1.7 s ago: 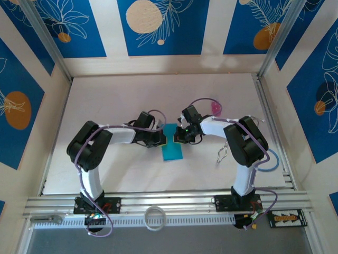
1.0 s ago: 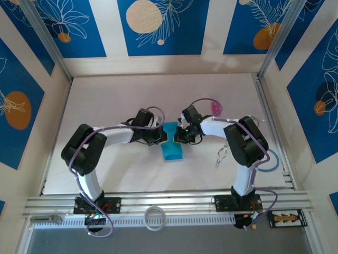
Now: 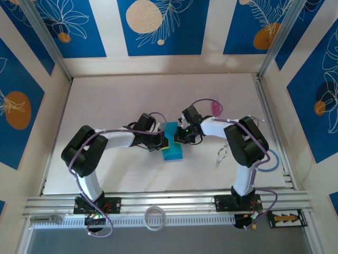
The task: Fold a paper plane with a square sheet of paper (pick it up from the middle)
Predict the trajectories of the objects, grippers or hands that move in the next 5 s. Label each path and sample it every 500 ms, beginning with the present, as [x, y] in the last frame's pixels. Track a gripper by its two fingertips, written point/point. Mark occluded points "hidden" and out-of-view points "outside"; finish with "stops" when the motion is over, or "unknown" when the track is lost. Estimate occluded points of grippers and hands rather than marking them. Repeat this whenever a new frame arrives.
robot's left gripper: [169, 147]/[169, 147] [166, 153]/[166, 153] [166, 149]/[166, 149] [168, 156]/[168, 156] [164, 161]/[164, 161] [167, 139]/[167, 139] [167, 140]/[167, 140] [166, 142]/[166, 142] [166, 142]/[166, 142] [165, 141]/[166, 141] [165, 137]/[166, 136]

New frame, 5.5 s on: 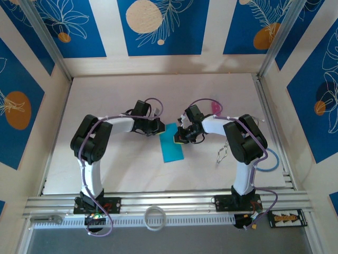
robot's left gripper: [164, 131]/[165, 131] [164, 132]/[164, 132] [161, 129]/[161, 129] [158, 125]/[158, 125] [158, 118]/[158, 118] [164, 129]/[165, 128] [163, 132]/[163, 132] [163, 132]/[163, 132] [163, 132]/[164, 132] [164, 132]/[164, 132] [167, 131]/[167, 131]
robot's right gripper: [176, 142]/[176, 142] [176, 142]/[176, 142] [176, 142]/[176, 142] [176, 142]/[176, 142] [175, 137]/[177, 138] [184, 143]/[187, 144] [182, 149]/[185, 152] [182, 155]/[186, 157] [178, 153]/[182, 155] [175, 149]/[179, 152] [174, 147]/[178, 149]

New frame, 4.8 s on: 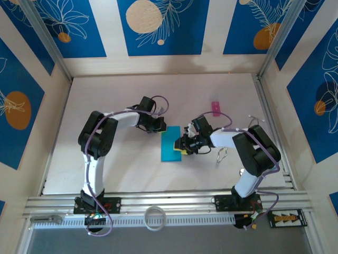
robot's left gripper: [166, 131]/[166, 131] [167, 130]/[167, 130] [161, 128]/[170, 129] [164, 144]/[171, 149] [174, 150]/[180, 159] [175, 146]/[179, 154] [176, 152]/[176, 152] [175, 145]/[175, 146] [179, 146]/[180, 146] stops
robot's right gripper: [174, 148]/[178, 151] [175, 146]/[178, 147] [177, 145]/[178, 145] [176, 142]/[177, 143] [176, 142]/[177, 143] [176, 141]/[177, 142] [177, 141]/[180, 143] [193, 138]/[197, 140] [192, 148]/[194, 149] [185, 152]/[185, 152] [181, 152]/[181, 152]

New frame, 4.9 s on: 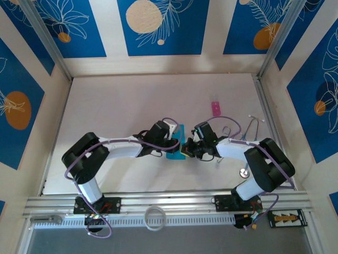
robot's left gripper: [179, 146]/[179, 146] [179, 146]/[179, 146] [177, 146]/[177, 146] [176, 145]/[176, 145] [174, 145]/[174, 145] [172, 144]/[172, 144] stops
robot's right gripper: [182, 152]/[182, 152] [182, 153]/[183, 154] [184, 153]/[184, 153] [183, 153]/[184, 154] [183, 153]/[184, 154] [183, 154]/[183, 154] [183, 154]/[184, 154] [183, 154]/[184, 154] [183, 154]/[183, 154] [184, 151]/[184, 152] [179, 145]/[179, 145]

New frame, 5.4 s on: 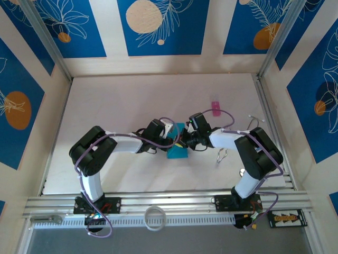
robot's left gripper: [171, 143]/[171, 143] [172, 143]/[172, 143] [172, 143]/[172, 143] [172, 143]/[172, 143] [172, 143]/[172, 143] [172, 143]/[172, 143] [170, 143]/[172, 143] [170, 139]/[172, 139] [177, 148]/[177, 148] [177, 151]/[177, 151] [175, 154]/[175, 154]
robot's right gripper: [175, 142]/[175, 142] [176, 143]/[176, 143] [178, 145]/[178, 145] [180, 138]/[180, 138] [183, 140]/[183, 140] [179, 138]/[180, 138] [180, 142]/[180, 142] stops

